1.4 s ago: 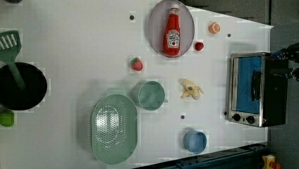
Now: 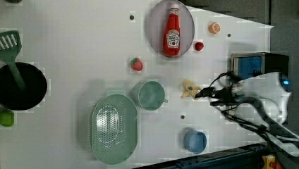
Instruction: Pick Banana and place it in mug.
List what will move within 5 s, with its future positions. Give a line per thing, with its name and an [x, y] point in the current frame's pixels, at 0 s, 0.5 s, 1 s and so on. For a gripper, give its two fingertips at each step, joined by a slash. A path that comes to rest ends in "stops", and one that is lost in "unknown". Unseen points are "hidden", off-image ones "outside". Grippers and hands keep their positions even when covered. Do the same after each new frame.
peeled toy banana: [191, 89] [191, 90] [191, 91] [191, 92] [199, 96] [207, 101] [201, 104] [174, 106] [160, 117] [154, 133] [153, 134]
robot gripper: [194, 97]/[210, 104] [192, 94]/[204, 99] [190, 91]/[198, 95] [187, 89]/[192, 91] [195, 92]/[198, 94] [203, 95]/[205, 98] [197, 97]/[199, 101] [170, 98]/[172, 102] [159, 98]/[163, 101] [157, 97]/[164, 100] [207, 81]/[215, 94]

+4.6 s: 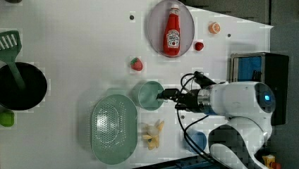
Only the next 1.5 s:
robot gripper: [156, 97]/[164, 100] [214, 79]/[222, 93] [272, 76]/[278, 95] [291, 81]/[298, 99]

